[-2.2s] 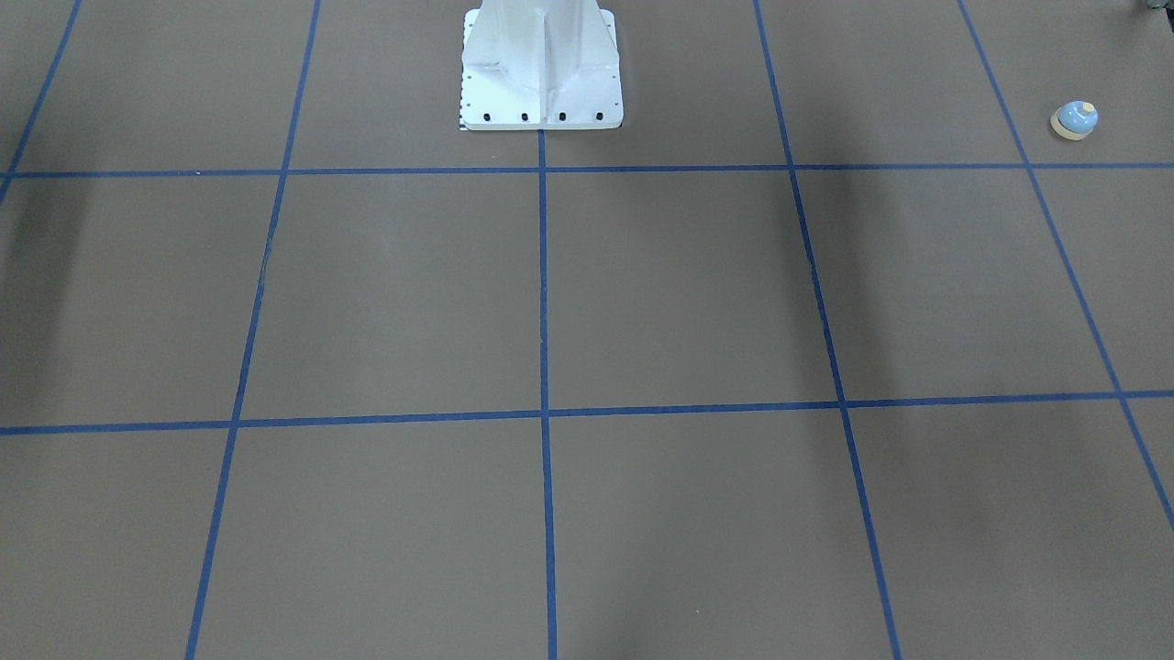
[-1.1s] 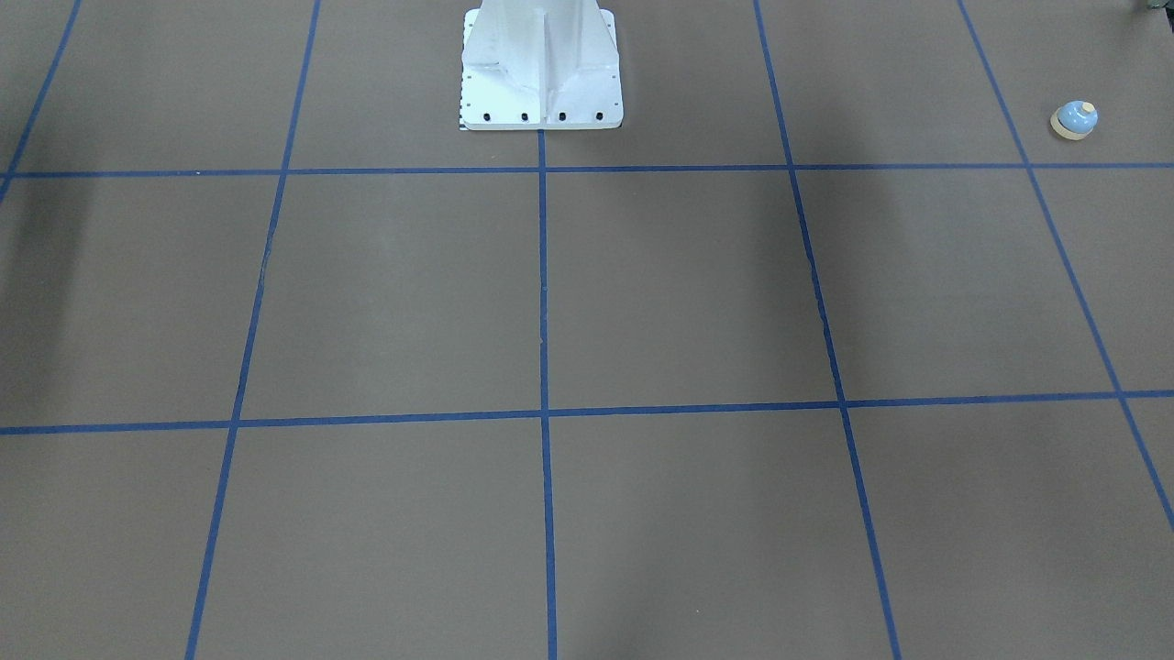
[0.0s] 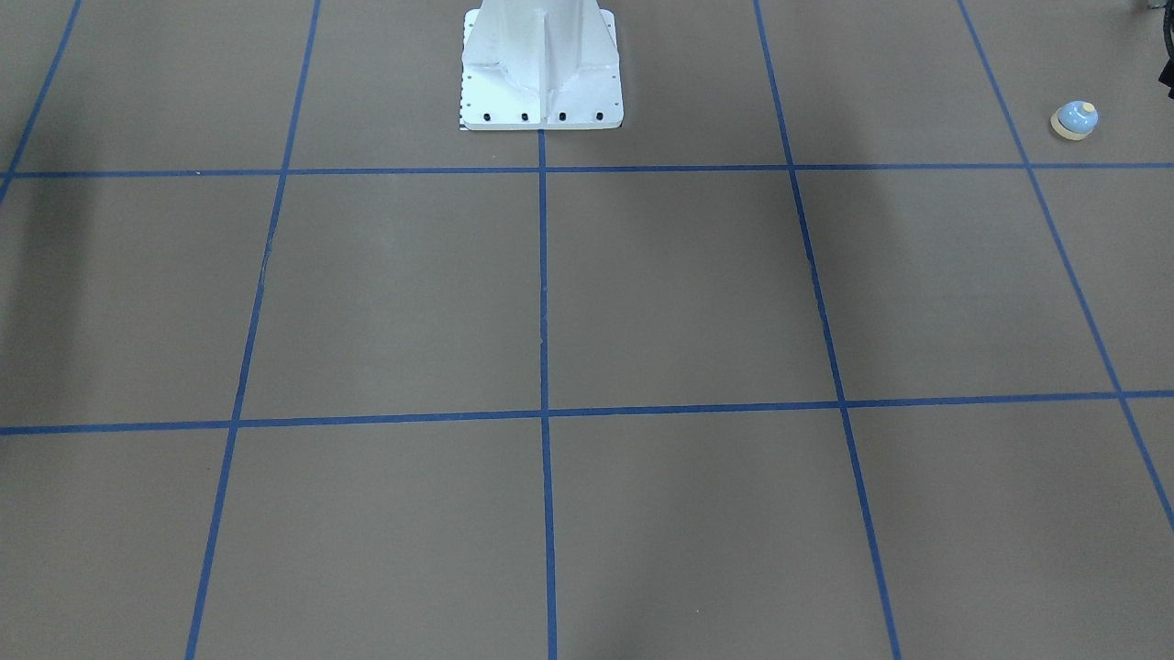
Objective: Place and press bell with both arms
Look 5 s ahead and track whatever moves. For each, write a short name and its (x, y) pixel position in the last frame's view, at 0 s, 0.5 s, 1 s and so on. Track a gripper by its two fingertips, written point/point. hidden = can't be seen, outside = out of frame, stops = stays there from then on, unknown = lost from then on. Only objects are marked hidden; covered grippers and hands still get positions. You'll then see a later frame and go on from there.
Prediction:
robot's left gripper: outside (1139, 49)/(1102, 113) (1093, 49)/(1085, 110) (1085, 87)/(1092, 140) (1087, 100)/(1099, 148) stops

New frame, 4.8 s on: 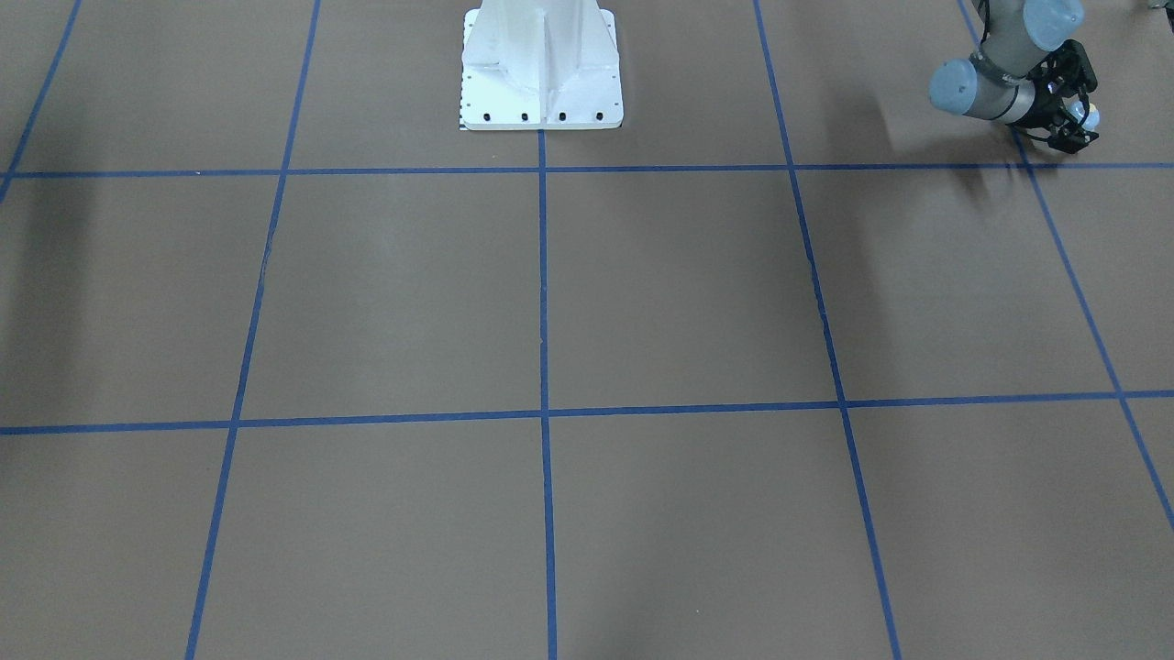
small blue bell: (1075, 121) (1079, 120) (1083, 118) (1093, 94) (1071, 114) (1003, 195) (935, 277) (837, 337) (690, 360) (565, 379) (552, 379)
robot's left gripper: (1077, 97)/(1093, 139) (1080, 99)/(1094, 140) (1088, 104)/(1100, 132) (1103, 74)/(1106, 108) (1123, 99)/(1115, 137) (1132, 223)/(1106, 260) (1031, 324)/(985, 350) (838, 344)/(785, 344) (643, 374)/(594, 362) (577, 405)/(531, 393) (566, 413)/(521, 403)

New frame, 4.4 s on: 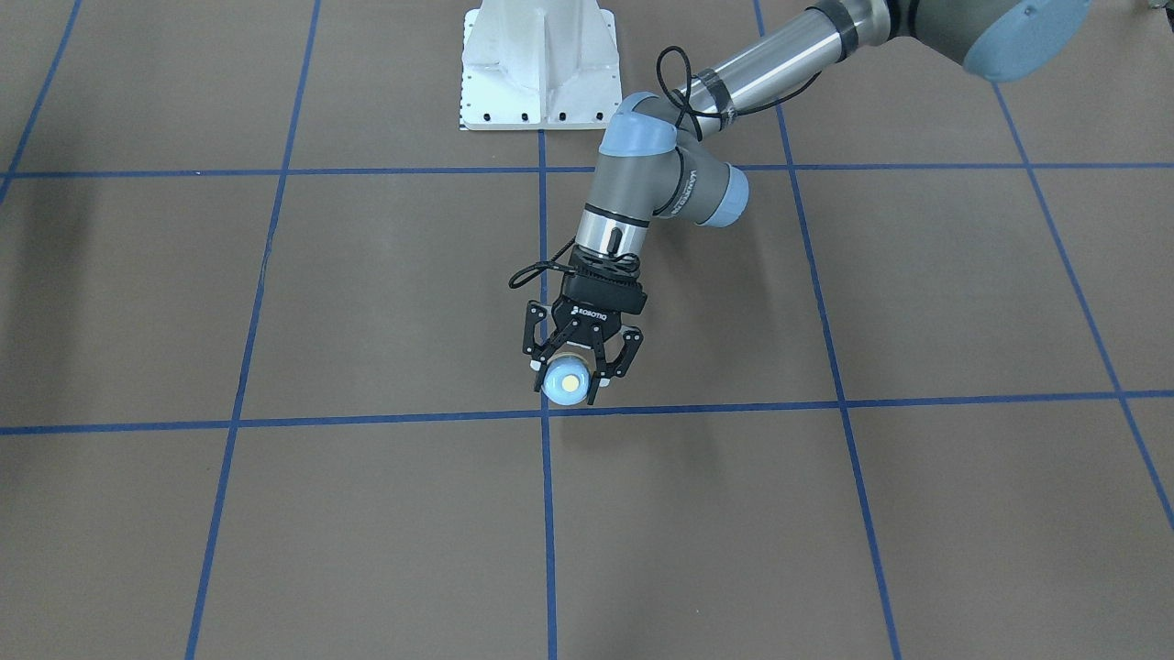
small blue bell: (567, 379) (554, 379) stops
robot's left gripper: (584, 401)/(538, 389) (565, 413)/(520, 403) (565, 407)/(511, 394) (554, 396)/(487, 377) (624, 456)/(551, 438) (830, 494)/(753, 479) (1011, 443)/(930, 426) (1094, 379)/(1015, 363) outside/(1115, 313) outside/(1140, 301) outside/(1141, 301)
robot's right gripper: outside outside outside outside outside (132, 353)/(40, 364) (373, 367)/(309, 367) (476, 358)/(476, 358) (531, 372)/(531, 372) (547, 368)/(547, 368) (550, 365)/(550, 365)

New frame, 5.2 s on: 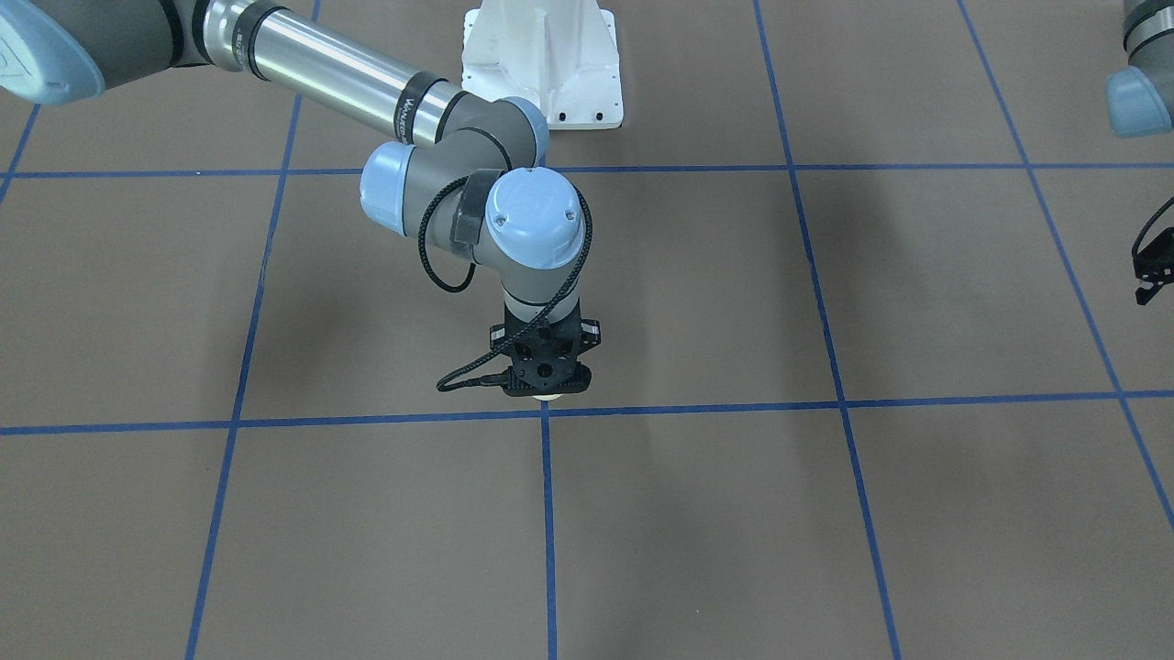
robot's left gripper: outside/(1142, 301) outside/(1141, 301) outside/(1141, 301) outside/(1141, 301) outside/(1142, 301) outside/(1142, 301) outside/(1143, 301) outside/(1143, 301) outside/(1143, 301) outside/(1145, 300) outside
robot's right gripper: (549, 366)/(549, 366) (542, 370)/(542, 370) (540, 373)/(540, 373) (539, 373)/(539, 373) (540, 373)/(540, 373) (542, 373)/(542, 373) (543, 372)/(543, 372) (543, 371)/(543, 371) (539, 378)/(539, 378) (418, 384)/(378, 385) (181, 367)/(91, 384)

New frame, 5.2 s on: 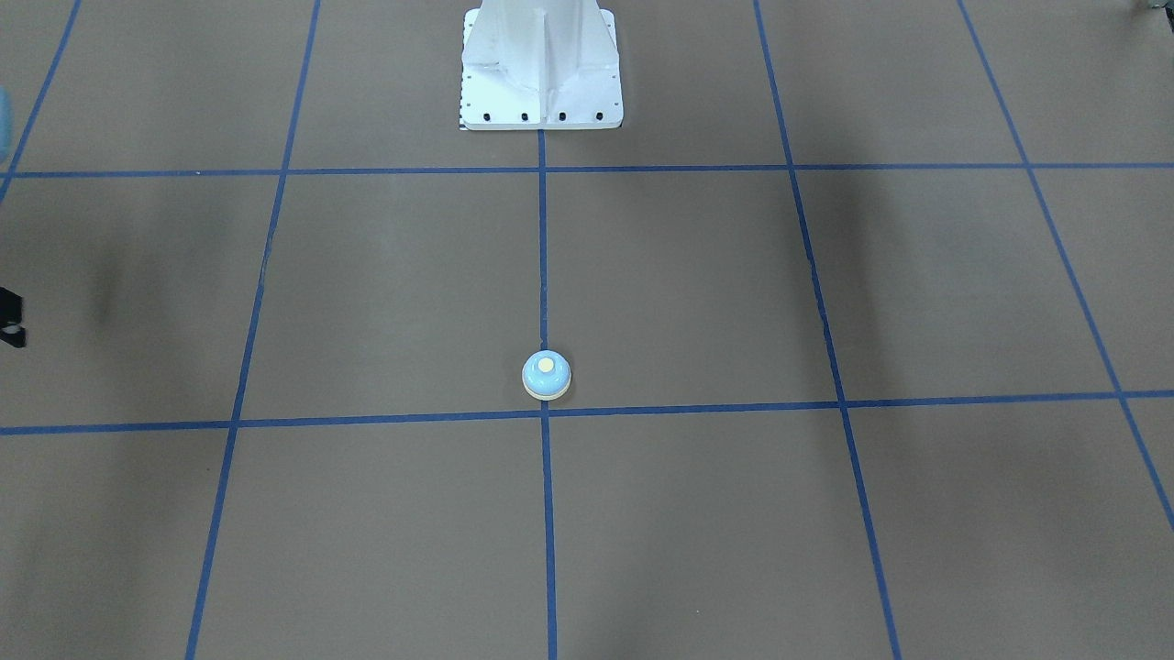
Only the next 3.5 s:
robot's right gripper: (29, 343)/outside outside outside outside stops

